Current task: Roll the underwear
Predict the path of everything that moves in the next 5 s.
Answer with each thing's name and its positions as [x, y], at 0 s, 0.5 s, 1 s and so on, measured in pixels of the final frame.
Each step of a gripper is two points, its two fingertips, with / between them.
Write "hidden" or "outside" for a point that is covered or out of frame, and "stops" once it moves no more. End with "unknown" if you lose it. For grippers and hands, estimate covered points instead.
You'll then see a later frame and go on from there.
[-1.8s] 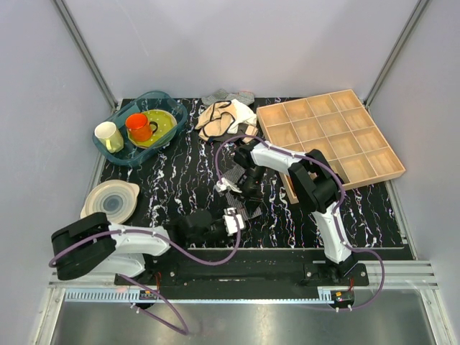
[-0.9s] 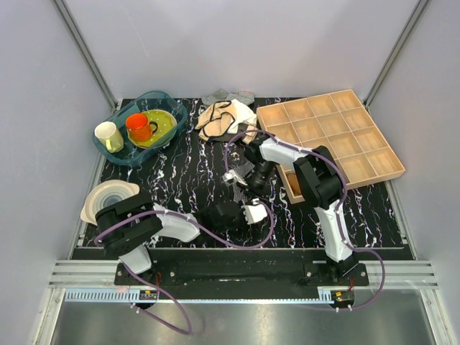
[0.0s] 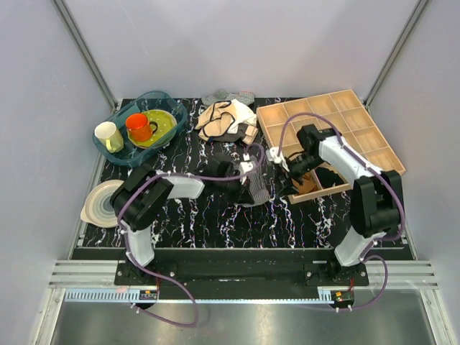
grey striped underwear: [253, 183] [253, 181] [253, 180] [258, 181] [262, 185] [265, 187] [267, 187] stops
robot's left gripper: [253, 201]/[253, 202] [249, 200]/[249, 201] [249, 199]/[250, 200] [240, 187]/[244, 189] [234, 190]/[237, 195] [259, 197]/[260, 205] [262, 196]/[262, 205] [263, 194]/[263, 204] [266, 198]/[266, 198] [261, 202]/[261, 202] [264, 199]/[264, 200]
robot's right gripper: [277, 197]/[273, 184] [262, 212]/[253, 197] [261, 204]/[255, 194] [264, 201]/[262, 197] [271, 200]/[270, 196] [272, 201]/[272, 199] [273, 202]/[273, 200] [274, 202]/[273, 200] [273, 201]/[273, 199] [281, 185]/[282, 178] [294, 197]/[294, 184]

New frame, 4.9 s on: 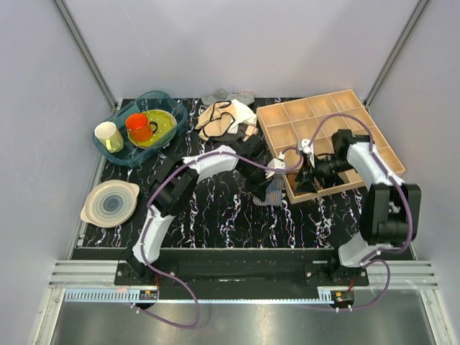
grey striped underwear: [270, 189] [269, 185] [270, 183] [270, 182] [269, 179] [266, 194] [265, 206] [271, 207] [274, 206] stops
robot's left gripper: [264, 200]/[264, 200] [264, 196]/[264, 197] [264, 194]/[264, 194] [264, 194]/[264, 194] [259, 186]/[262, 188] [236, 173]/[240, 176] [256, 201]/[257, 212] [265, 206]/[265, 216] [267, 208]/[267, 208] [271, 206]/[271, 207] [272, 206]/[272, 206]
robot's right gripper: [294, 191]/[294, 181] [281, 215]/[274, 196] [277, 207]/[270, 190] [277, 202]/[271, 185] [274, 195]/[273, 192] [272, 207]/[271, 203] [273, 216]/[272, 214] [274, 216]/[274, 214] [281, 203]/[280, 196] [300, 199]/[302, 190] [301, 217]/[300, 195]

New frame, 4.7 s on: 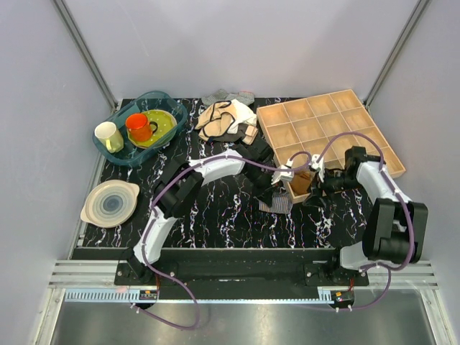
grey striped underwear: [275, 203] [275, 205] [274, 206] [274, 206] [274, 207] [272, 209] [270, 212] stops
robot's left gripper: [271, 205]/[271, 206] [273, 205]/[273, 206] [272, 208]/[273, 208] [267, 196]/[273, 206] [267, 196]/[272, 206] [271, 209]/[272, 211] [266, 213]/[267, 216] stops
robot's right gripper: [304, 203]/[306, 191] [291, 217]/[286, 195] [286, 212]/[282, 200] [284, 213]/[282, 208] [284, 214]/[282, 209] [284, 214]/[281, 210] [280, 217]/[275, 198] [275, 216]/[273, 199] [281, 204]/[284, 188] [274, 210]/[275, 195] [270, 209]/[271, 197]

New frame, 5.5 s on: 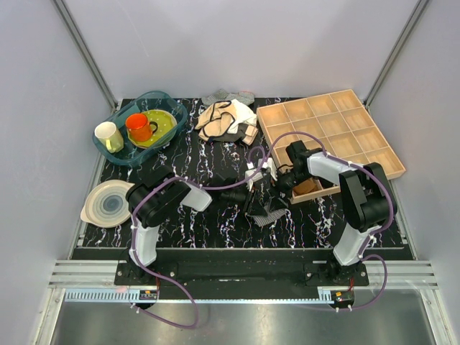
grey striped underwear: [270, 213] [270, 213] [270, 213] [272, 218] [275, 212] [288, 176] [347, 160] [357, 166] stops
robot's left gripper: [265, 212]/[267, 214] [266, 212]/[267, 214] [265, 211]/[267, 213] [255, 197]/[266, 210] [224, 192]/[239, 207] [210, 178]/[226, 197] [200, 188]/[216, 208] [197, 187]/[213, 206] [196, 189]/[213, 207] [190, 180]/[210, 194] [188, 161]/[210, 170]
robot's right gripper: [269, 211]/[270, 197] [270, 212]/[271, 199] [271, 211]/[271, 206] [272, 214]/[272, 213] [271, 211]/[271, 210] [290, 172]/[290, 172] [352, 156]/[354, 155] [363, 162]/[365, 162] [358, 170]/[365, 168] [366, 147]/[387, 139] [351, 131]/[373, 126]

